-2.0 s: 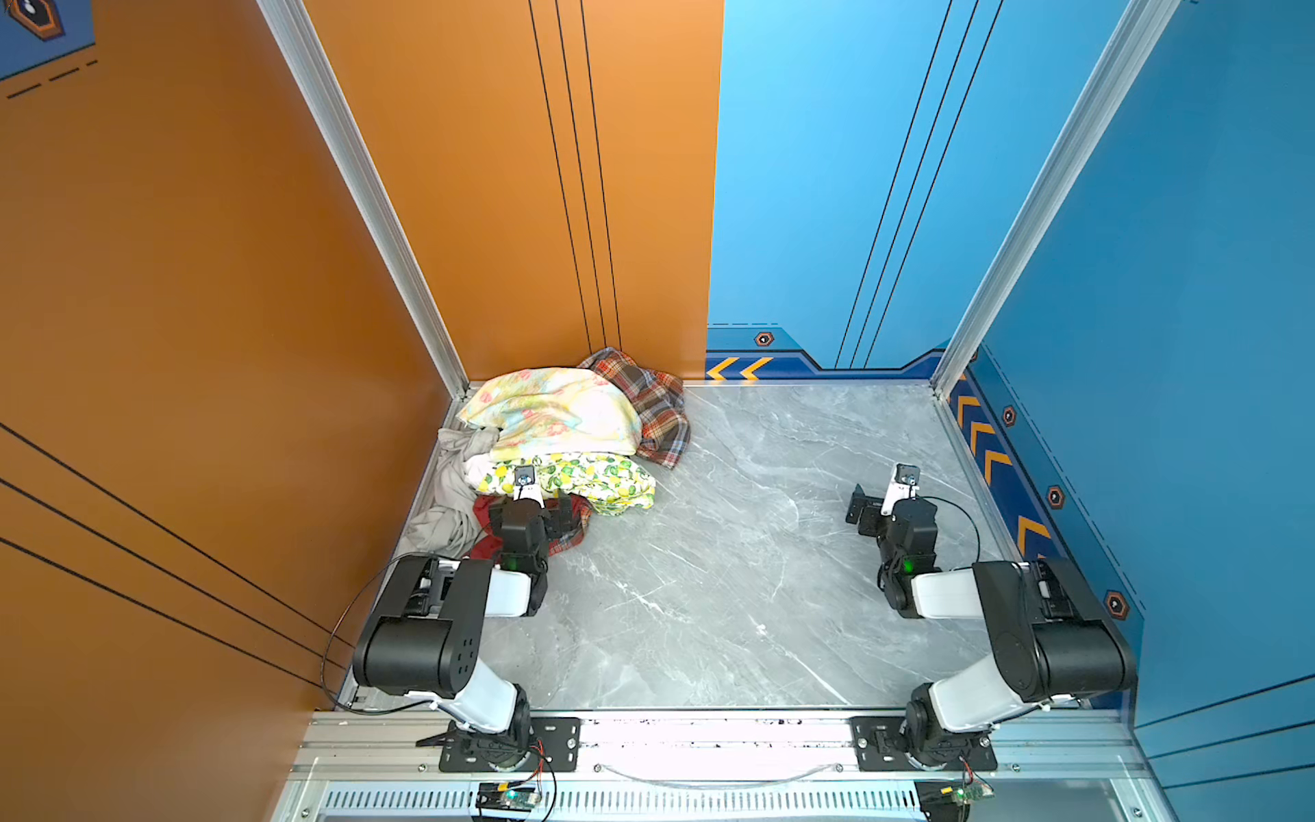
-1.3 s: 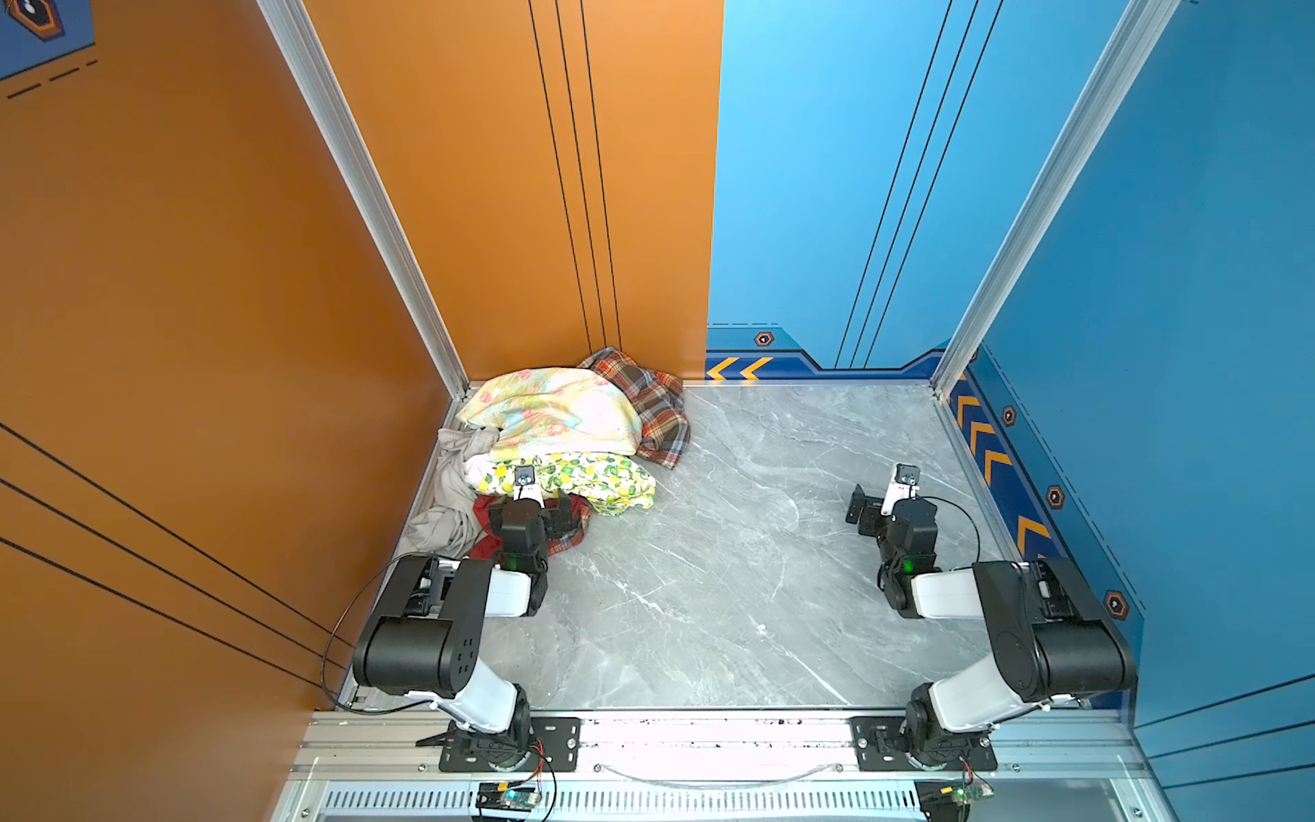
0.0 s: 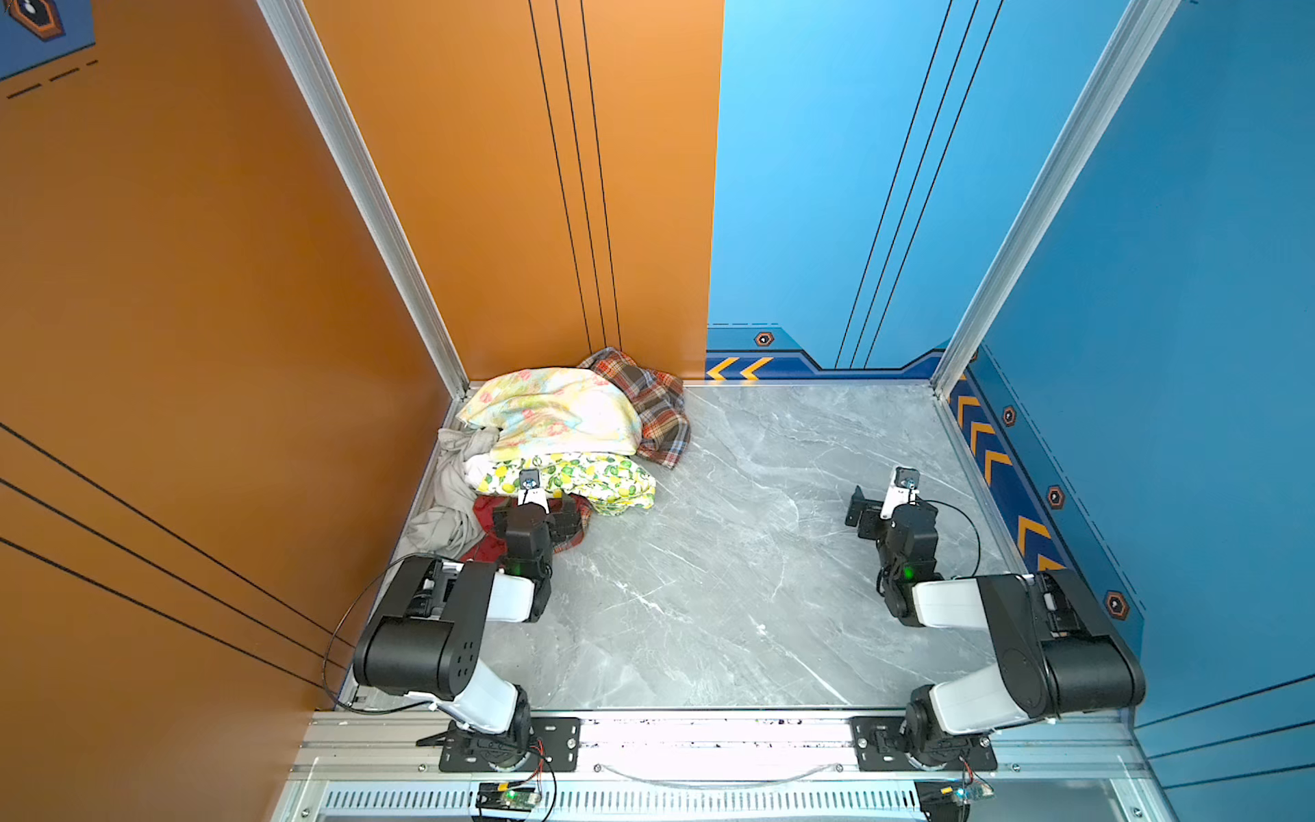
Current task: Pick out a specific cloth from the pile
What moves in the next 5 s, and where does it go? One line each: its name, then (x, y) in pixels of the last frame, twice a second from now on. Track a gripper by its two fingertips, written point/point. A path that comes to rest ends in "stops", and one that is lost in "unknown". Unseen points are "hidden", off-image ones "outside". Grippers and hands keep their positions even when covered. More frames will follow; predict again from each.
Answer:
robot's left gripper: (512, 499)/(562, 494) (511, 486)/(563, 481) (510, 478)/(566, 472) (485, 530)/(540, 512) (496, 569)/(529, 539) (511, 581)/(527, 559) (511, 576)/(521, 560) (511, 574)/(519, 563) (514, 566)/(515, 565) (507, 516)/(508, 515) (509, 471)/(510, 470)
robot's right gripper: (858, 489)/(911, 497) (857, 481)/(912, 488) (832, 478)/(888, 475) (756, 519)/(799, 484) (732, 547)/(765, 501) (723, 557)/(754, 508) (724, 556)/(754, 508) (723, 557)/(753, 509) (723, 554)/(755, 507) (723, 552)/(755, 505) (630, 555)/(657, 502)

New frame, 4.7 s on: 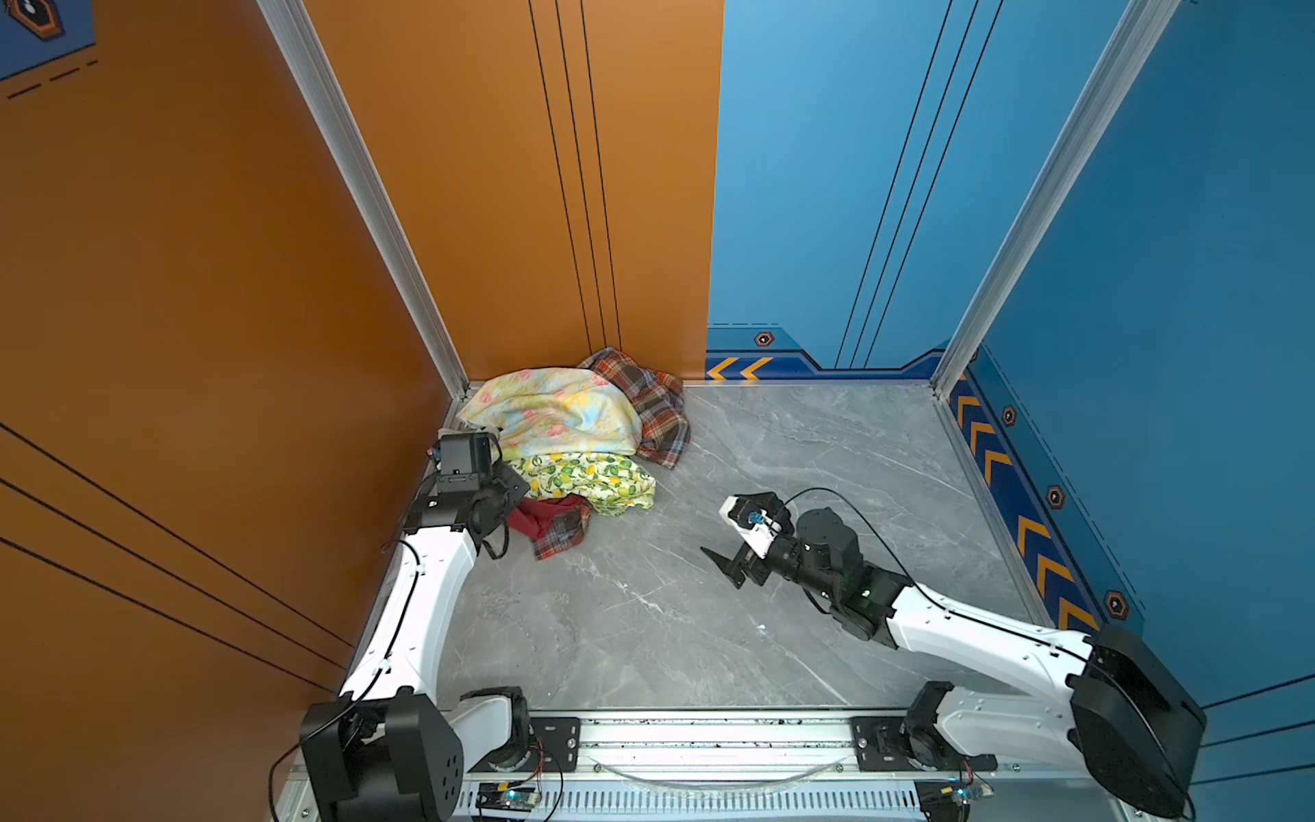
red cloth: (522, 518) (523, 521) (525, 524) (529, 521) (521, 506) (520, 485) (523, 465) (533, 464) (557, 484) (566, 492) (574, 499)
robot's left gripper: (509, 491)/(509, 490) (506, 461)/(506, 460) (498, 521)/(522, 500) (508, 554)/(544, 520) (525, 514)/(527, 513) (505, 439)/(506, 437) (504, 398)/(506, 397) (521, 357)/(523, 356) (580, 360)/(582, 360) (593, 377)/(594, 376) (581, 412)/(595, 408)
robot's right gripper: (702, 549)/(734, 500) (581, 544)/(609, 497) (564, 552)/(592, 508) (587, 556)/(616, 513) (596, 548)/(628, 506) (598, 545)/(630, 503) (591, 532)/(625, 490) (581, 505)/(619, 460) (551, 478)/(592, 435) (579, 462)/(600, 450) (599, 464)/(601, 463)

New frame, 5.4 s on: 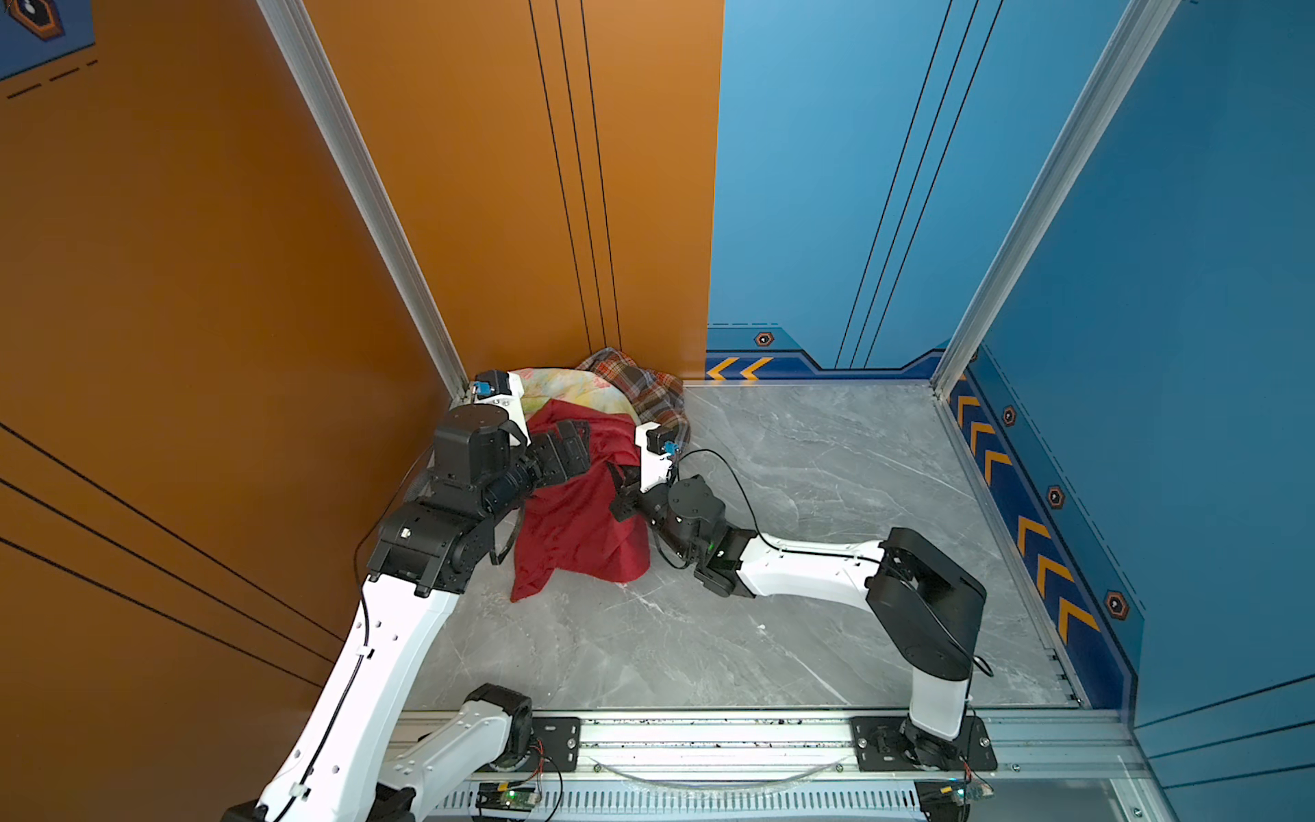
red cloth: (579, 499) (598, 491) (636, 468) (718, 440) (843, 404) (911, 399) (919, 417) (902, 464) (889, 504) (887, 491) (882, 466)
robot's left gripper: (532, 439)/(587, 426) (521, 444)/(581, 435) (539, 441)/(597, 442) (566, 453)/(618, 461) (594, 462)/(644, 475) (610, 468)/(658, 484) (615, 471)/(662, 486) (622, 471)/(669, 484) (607, 462)/(654, 471) (594, 458)/(641, 465) (587, 459)/(635, 463)
robot's right gripper: (607, 452)/(609, 452) (623, 435)/(625, 435) (662, 408)/(664, 408) (743, 367)/(745, 367) (871, 333)/(873, 334) (970, 328)/(973, 329) (958, 329)/(960, 329) (936, 450)/(938, 451) (907, 479)/(909, 480) (890, 464)/(892, 465) (879, 441)/(881, 442)

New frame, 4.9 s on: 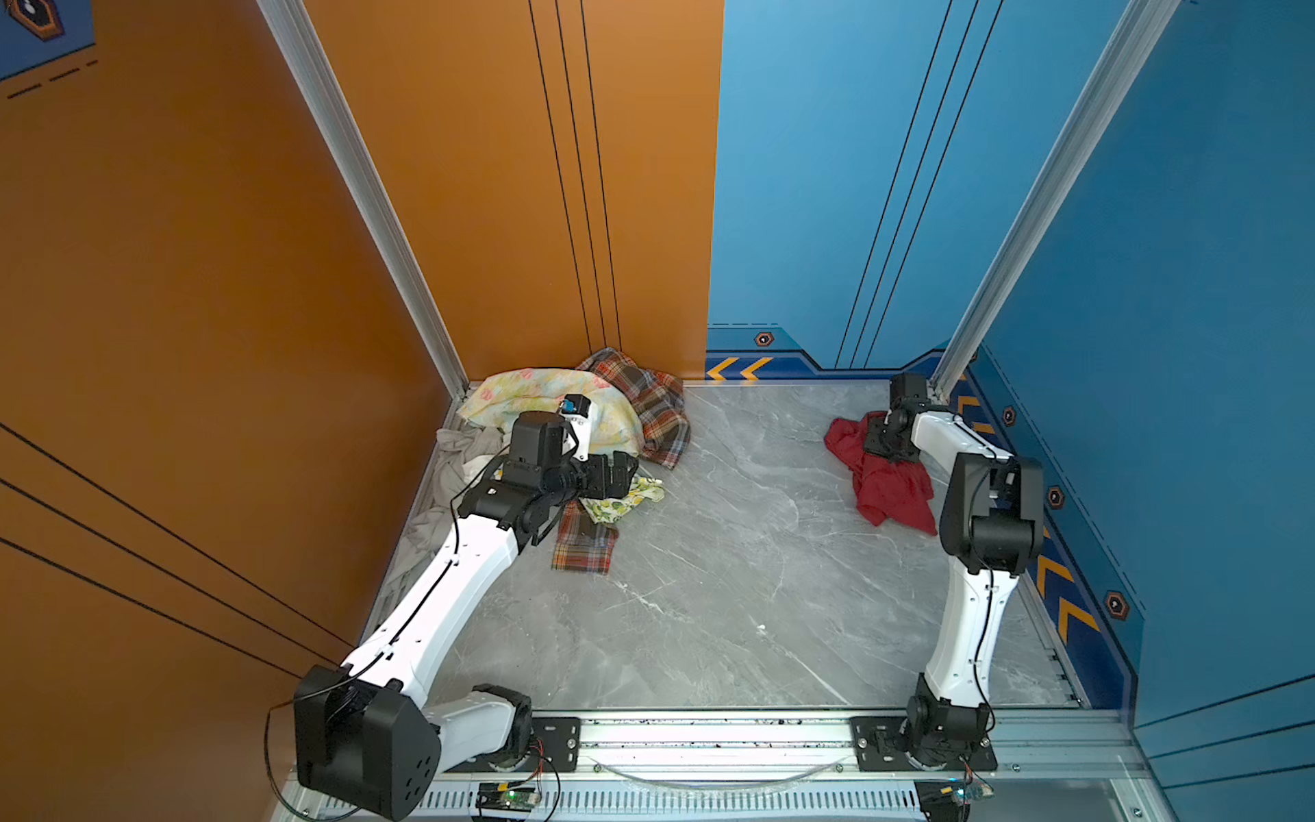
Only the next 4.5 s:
robot's left gripper: (588, 458)/(636, 463) (581, 461)/(629, 464) (555, 464)/(606, 465) (530, 479)/(583, 478) (516, 486)/(568, 482) (505, 492)/(556, 486) (512, 500)/(560, 496) stops
robot's right gripper: (881, 447)/(883, 448) (867, 422)/(903, 431) (884, 372)/(940, 384) (886, 433)/(946, 443) (878, 500)/(935, 511) (859, 506)/(913, 513) (855, 493)/(908, 499) stops

